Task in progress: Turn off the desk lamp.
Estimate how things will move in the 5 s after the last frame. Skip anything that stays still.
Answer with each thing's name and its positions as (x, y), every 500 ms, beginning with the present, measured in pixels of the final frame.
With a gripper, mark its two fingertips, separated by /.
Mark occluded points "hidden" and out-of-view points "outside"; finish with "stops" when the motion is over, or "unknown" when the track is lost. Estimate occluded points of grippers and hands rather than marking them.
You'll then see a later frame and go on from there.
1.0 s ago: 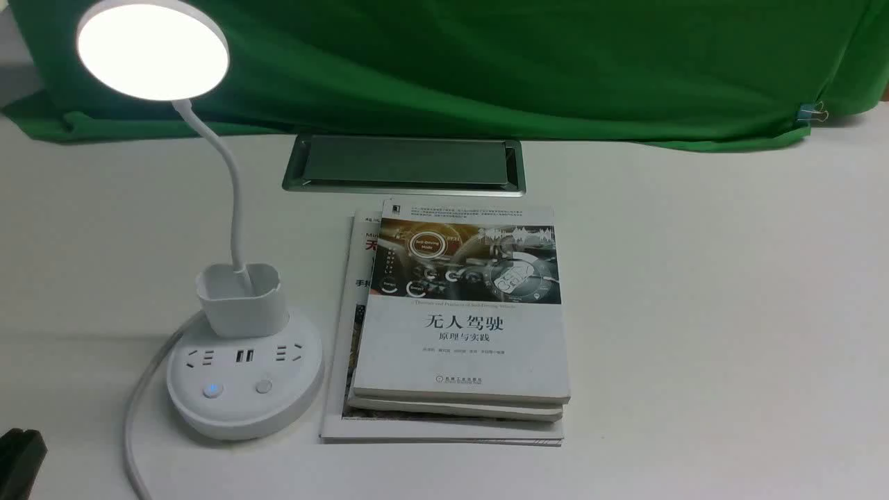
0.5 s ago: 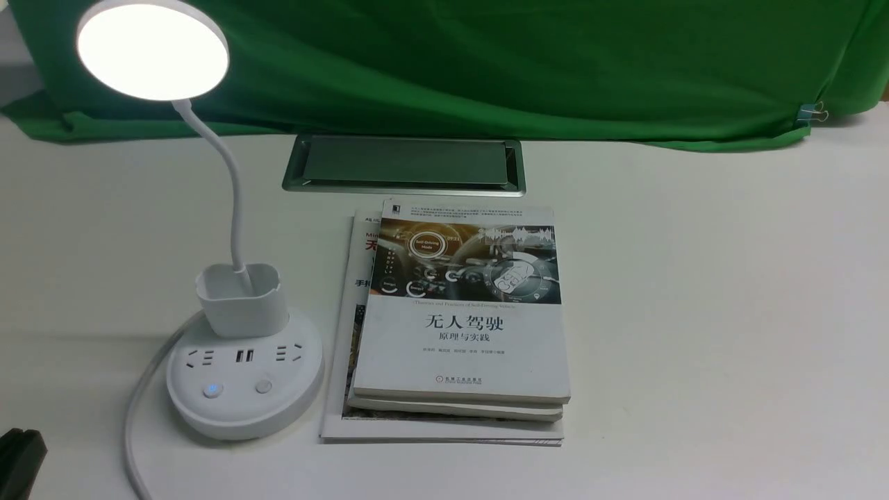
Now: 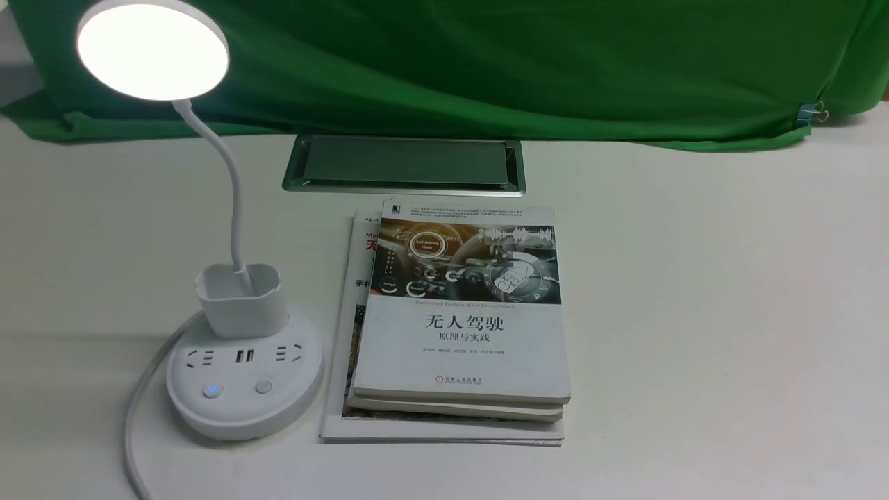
robot's left gripper: outside outside (77, 231)/(80, 231) (224, 370)/(226, 371) (265, 383)/(267, 384) (268, 357)/(270, 358) (273, 383)/(275, 384) (275, 358)/(277, 359) (196, 242)/(198, 242) (64, 178)/(67, 178) outside

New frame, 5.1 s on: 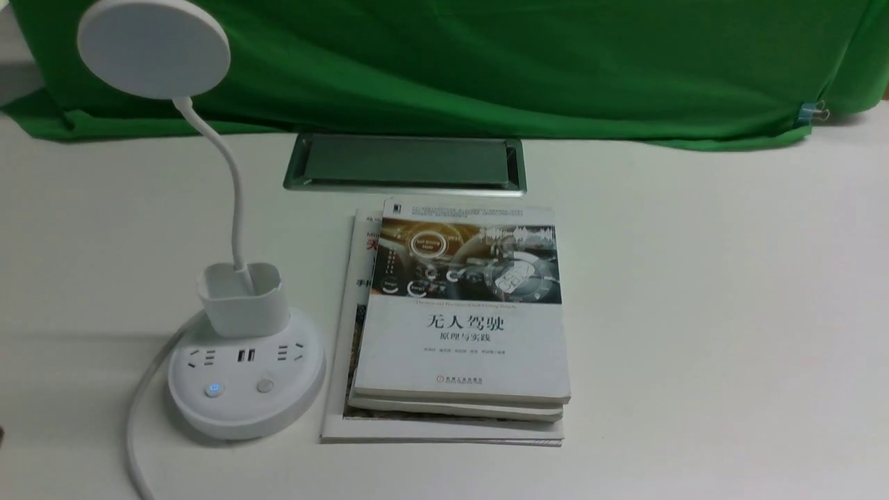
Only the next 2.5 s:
robot's left gripper: outside outside outside/(2, 444) stops

